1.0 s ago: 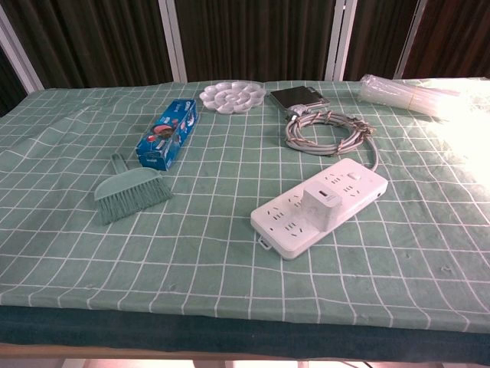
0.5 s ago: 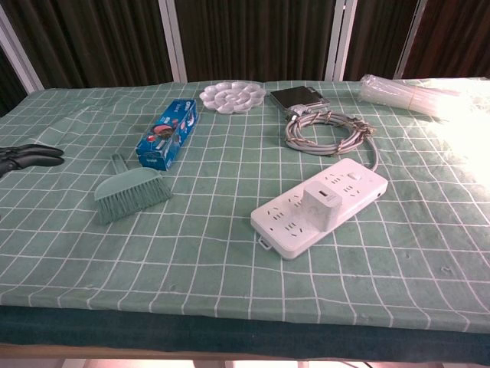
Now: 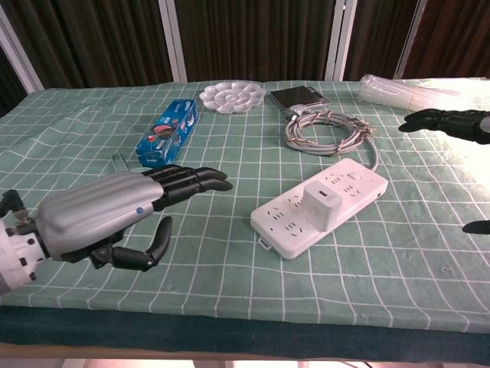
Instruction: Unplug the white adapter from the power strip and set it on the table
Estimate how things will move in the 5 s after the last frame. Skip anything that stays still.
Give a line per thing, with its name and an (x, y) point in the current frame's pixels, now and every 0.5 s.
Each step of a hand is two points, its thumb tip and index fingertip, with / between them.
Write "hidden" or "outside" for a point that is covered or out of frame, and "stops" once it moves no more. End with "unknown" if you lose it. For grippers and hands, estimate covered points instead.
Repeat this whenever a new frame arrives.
left robot hand: (168, 217)/(233, 186) (247, 235)/(300, 209) (260, 248)/(309, 225) (263, 257)/(312, 232) (266, 262)/(315, 238) (266, 265)/(316, 241) stops
right robot hand: (462, 229)/(399, 129) (420, 231)/(356, 139) (399, 238)/(338, 150) (364, 247)/(302, 162) (339, 244)/(279, 167) (325, 244)/(271, 182) (323, 240)/(275, 193) (328, 236)/(280, 193) (330, 236)/(294, 205) (330, 236)/(303, 213) (326, 227)/(307, 208)

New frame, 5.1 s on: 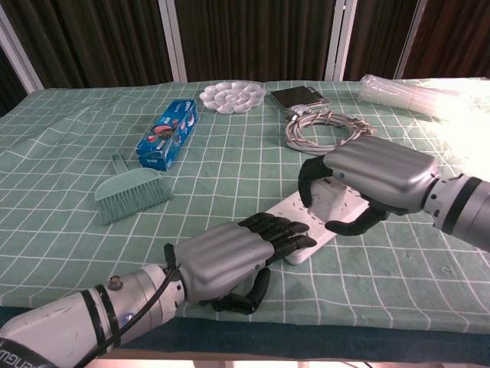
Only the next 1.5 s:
white adapter: (328, 199) (353, 172) (448, 200) (473, 231)
white power strip: (325, 211) (323, 210) (311, 209) (311, 209)
left robot hand: (266, 268)/(317, 243) (263, 266)/(314, 243) (236, 244)/(283, 215) (209, 222)/(252, 180)
right robot hand: (325, 225)/(308, 206) (347, 201)/(329, 180) (450, 225)/(435, 209) (488, 237)/(448, 195)

